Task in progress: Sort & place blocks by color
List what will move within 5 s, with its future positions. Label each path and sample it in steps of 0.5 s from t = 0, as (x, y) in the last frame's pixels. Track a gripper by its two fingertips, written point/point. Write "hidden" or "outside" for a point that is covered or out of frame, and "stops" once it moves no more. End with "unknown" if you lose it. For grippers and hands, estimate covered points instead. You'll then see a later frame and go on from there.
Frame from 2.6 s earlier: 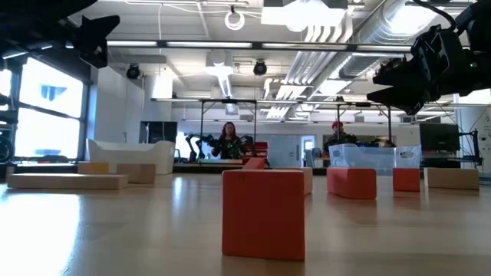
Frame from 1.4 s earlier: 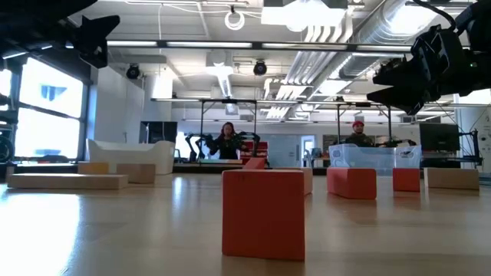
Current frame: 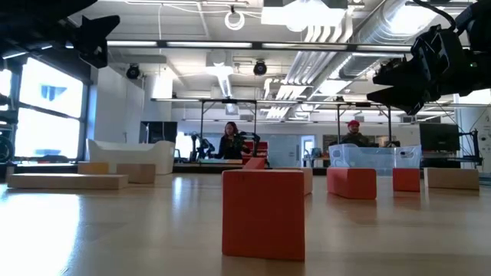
robot's left gripper: (118, 18)/outside (118, 19)/outside (126, 25)/(111, 6) (127, 26)/(113, 7) (127, 26)/(113, 7) (130, 32)/(119, 13) (130, 33)/(119, 14) (130, 34)/(119, 15) (132, 43)/(123, 26) stops
robot's right gripper: (372, 84)/(367, 98) (371, 81)/(367, 99) (370, 77)/(367, 99) (371, 45)/(364, 72) (366, 12)/(359, 41) (352, 35)/(352, 63) (359, 74)/(368, 98) (377, 120)/(387, 134) (402, 159)/(411, 164) (406, 189)/(413, 186) (405, 188)/(408, 187)

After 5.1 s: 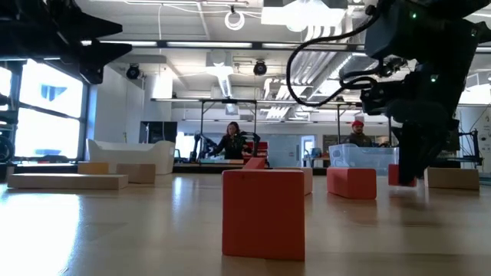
small red cube: (402, 175) (368, 134) (339, 91) (341, 90) (352, 117) (357, 133) (362, 148) (371, 162) (377, 170) stops
robot's left gripper: (132, 47)/(123, 31) (131, 58)/(123, 42) (132, 58)/(125, 44) (141, 61)/(138, 50) (151, 80)/(148, 73) (163, 81)/(160, 76) (162, 108)/(153, 104) (153, 125)/(140, 123) (152, 131)/(136, 132) (150, 155)/(134, 159) (145, 166)/(128, 171)
robot's right gripper: (400, 183)/(404, 182) (363, 144)/(368, 145) (329, 94)/(335, 96) (335, 95)/(342, 95) (343, 134)/(350, 135) (358, 151)/(366, 153) (360, 153)/(369, 155) (356, 151)/(370, 154) (344, 125)/(356, 132) (331, 108)/(341, 117) (323, 102)/(333, 112)

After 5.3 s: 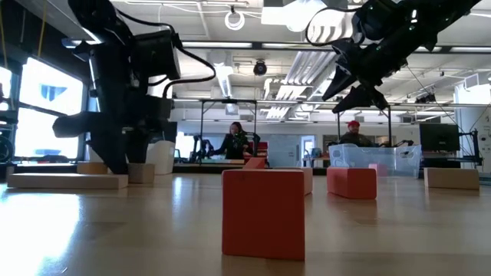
plain wooden block: (135, 173) (143, 165) (143, 123) (77, 95) (25, 73) hidden hidden hidden hidden hidden hidden
robot's left gripper: (139, 176)/(125, 180) (148, 167)/(141, 169) (147, 127)/(141, 127) (110, 98)/(101, 93) outside outside outside outside outside outside (3, 19)/outside
robot's right gripper: (323, 101)/(332, 112) (341, 112)/(349, 123) (377, 128)/(383, 136) (410, 135)/(419, 142) (398, 121)/(411, 132) (378, 75)/(388, 98) (448, 85)/(461, 115) (436, 55)/(444, 93) (437, 6)/(442, 37) outside outside

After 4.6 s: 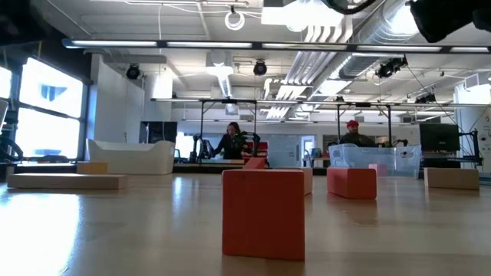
flat yellow block: hidden hidden hidden hidden (486, 159) (404, 130) (295, 76) (266, 63) (257, 64) (260, 69) (263, 71)
robot's left gripper: outside (23, 25)/outside (63, 39)/(23, 15) (69, 42)/(32, 19) (102, 55)/(80, 39) (160, 70)/(153, 60) (204, 60)/(206, 50) (221, 48)/(226, 34) (224, 45)/(231, 32) (229, 50)/(237, 37) (246, 69)/(255, 56)
robot's right gripper: outside outside outside outside outside (411, 137)/(412, 138) (302, 85)/(303, 87) (267, 72)/(269, 71) (261, 75)/(263, 73) (266, 79)/(266, 76) (269, 81)/(269, 77)

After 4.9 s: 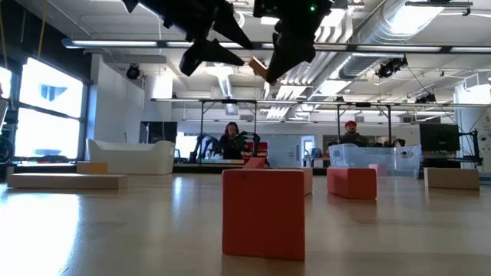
flat yellow block: (262, 71) (265, 73) (264, 72) (262, 71) (262, 71) (261, 71) (249, 80) (208, 93) (169, 109) (151, 125) (141, 145)
robot's left gripper: (244, 64)/(253, 51) (253, 73)/(261, 61) (254, 72)/(262, 60) (257, 68)/(260, 64) (256, 69)/(259, 66) (256, 70)/(258, 67) (246, 78)/(248, 75) (195, 89)/(197, 88) (163, 106)/(165, 106) (147, 121)/(149, 121) (139, 124)/(144, 125)
robot's right gripper: (268, 81)/(269, 77) (270, 81)/(271, 78) (268, 78)/(269, 73) (268, 77)/(268, 73) (268, 78)/(269, 74) (268, 80)/(270, 71) (272, 78)/(274, 67) (278, 86)/(280, 78) (280, 88)/(283, 90) (313, 93)/(314, 102) (338, 78)/(346, 95)

